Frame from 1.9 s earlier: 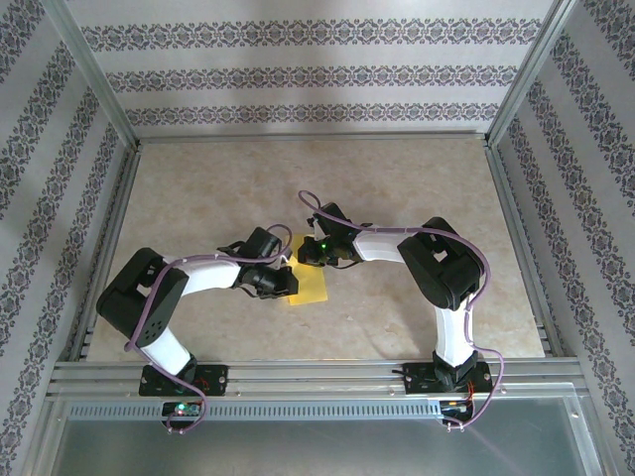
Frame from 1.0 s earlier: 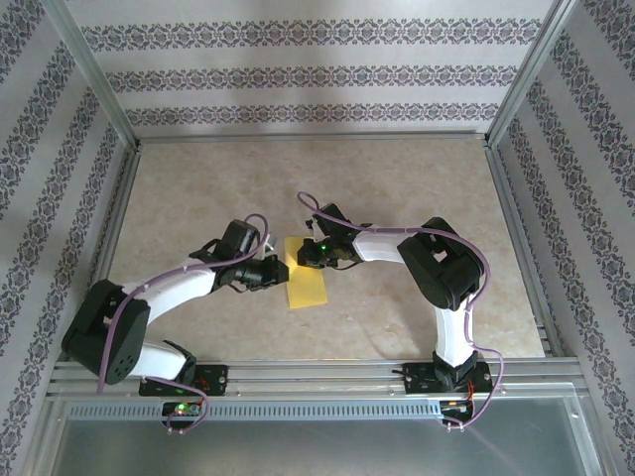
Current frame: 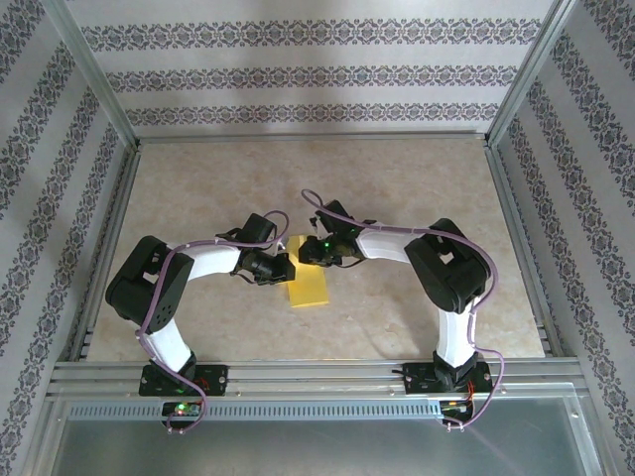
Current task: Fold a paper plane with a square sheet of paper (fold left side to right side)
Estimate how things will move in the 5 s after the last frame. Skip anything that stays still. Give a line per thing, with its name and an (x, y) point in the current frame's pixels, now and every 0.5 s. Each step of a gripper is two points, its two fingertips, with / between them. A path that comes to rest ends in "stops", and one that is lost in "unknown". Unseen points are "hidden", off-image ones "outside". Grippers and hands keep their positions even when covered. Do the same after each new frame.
robot's left gripper: (292, 280)/(294, 279) (293, 279)/(295, 279) (293, 276)/(296, 276) (297, 269)/(300, 268) (295, 267)/(297, 267) (292, 257)/(293, 257) (281, 245)/(282, 245) (289, 245)/(289, 245) (294, 245)/(295, 245) (295, 243)/(295, 243) (285, 224)/(286, 224)
robot's right gripper: (302, 259)/(307, 260) (310, 274)/(310, 274) (308, 287)/(308, 287) stops

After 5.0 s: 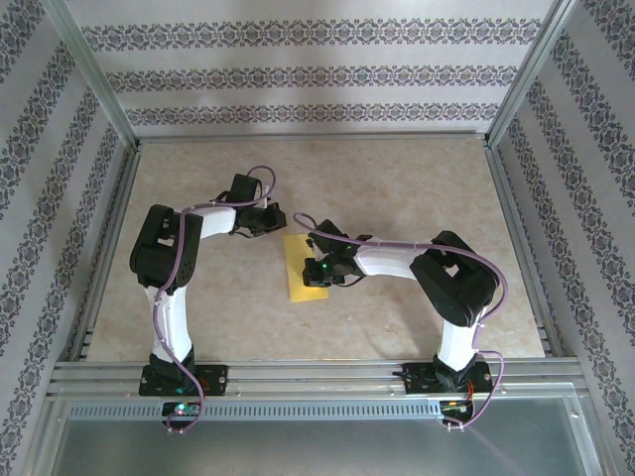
robot's left gripper: (285, 224)/(286, 224) (274, 221)/(275, 221) (276, 264)/(277, 264) (287, 275)/(287, 275) (292, 274)/(293, 274) stops
robot's right gripper: (307, 283)/(308, 283) (306, 283)/(308, 283) (304, 255)/(318, 255) (333, 258)/(362, 265) (337, 264)/(364, 273) (332, 277)/(347, 283) (319, 289)/(330, 293) (318, 291)/(328, 294) (312, 284)/(321, 288) (312, 279)/(321, 284) (311, 267)/(319, 272)

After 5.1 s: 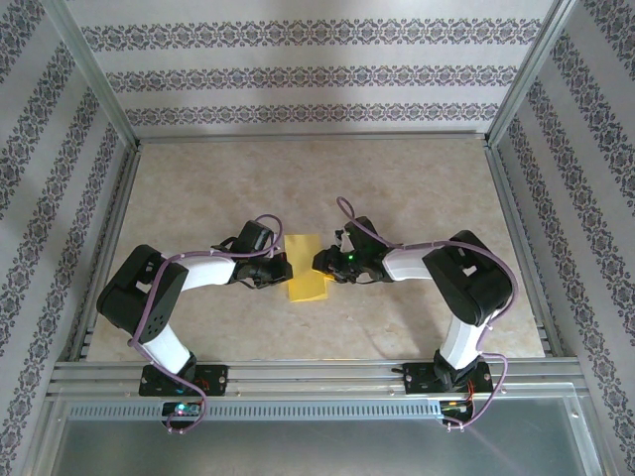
robot's left gripper: (292, 276)/(292, 276) (291, 277)/(293, 276) (293, 261)/(304, 263) (315, 289)/(330, 304) (317, 287)/(322, 292) (321, 287)/(321, 288) (315, 281)/(315, 281) (312, 282)/(312, 282) (306, 280)/(306, 280) (300, 282)/(300, 282) (301, 282)/(301, 282)
robot's right gripper: (312, 267)/(320, 272) (315, 262)/(317, 264) (318, 263)/(319, 263) (320, 260)/(320, 261) (320, 260)/(320, 261) (323, 241)/(332, 247) (352, 252)/(354, 253) (331, 296)/(331, 296) stops

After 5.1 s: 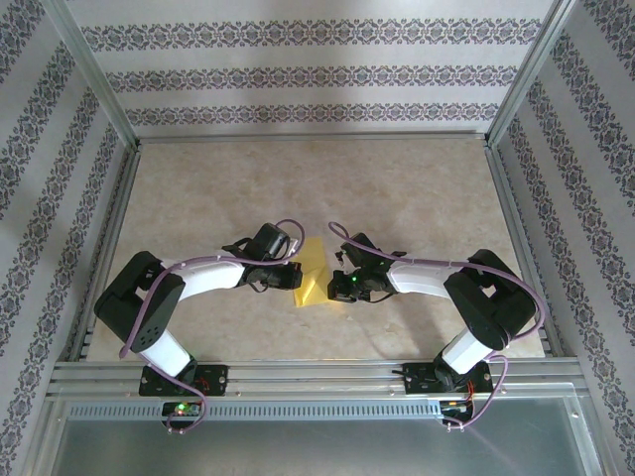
robot's right gripper: (330, 297)/(330, 297) (330, 297)/(330, 297) (330, 297)/(330, 297) (330, 297)/(330, 297) (330, 297)/(330, 297) (329, 297)/(330, 297) (330, 289)/(331, 289) (307, 277)/(307, 277) (306, 279)/(306, 279) (308, 281)/(308, 281) (310, 284)/(310, 284)

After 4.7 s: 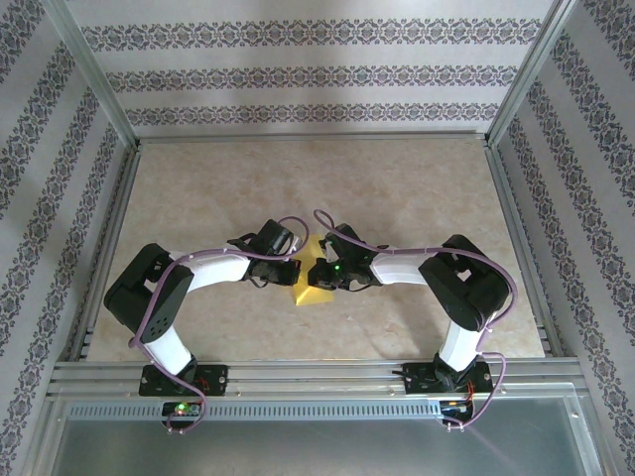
robot's left gripper: (295, 277)/(296, 277) (295, 277)/(296, 277) (293, 259)/(296, 260) (300, 292)/(300, 292) (307, 292)/(308, 292) (307, 296)/(307, 296) (305, 296)/(305, 296) stops

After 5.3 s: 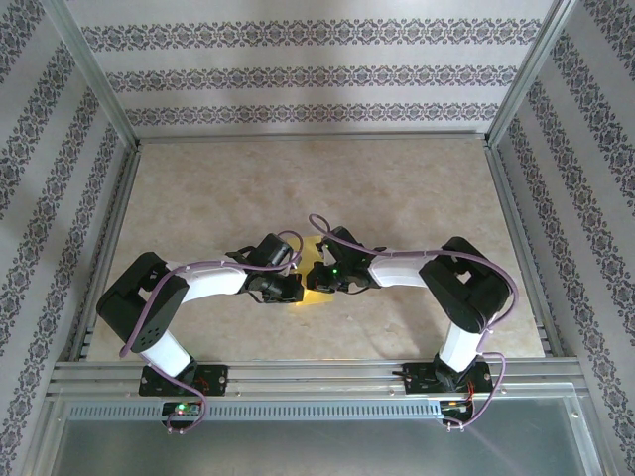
robot's left gripper: (301, 299)/(302, 299) (302, 299)/(302, 299) (302, 298)/(303, 298) (302, 298)/(303, 298) (303, 298)/(303, 298) (308, 293)/(309, 293) (313, 291)/(313, 291) (311, 294)/(312, 294) (302, 304)/(302, 304) (297, 303)/(297, 303) (308, 290)/(308, 290)
robot's right gripper: (308, 286)/(308, 286) (313, 282)/(313, 282) (332, 263)/(333, 263) (333, 255)/(334, 255) (313, 279)/(314, 279) stops

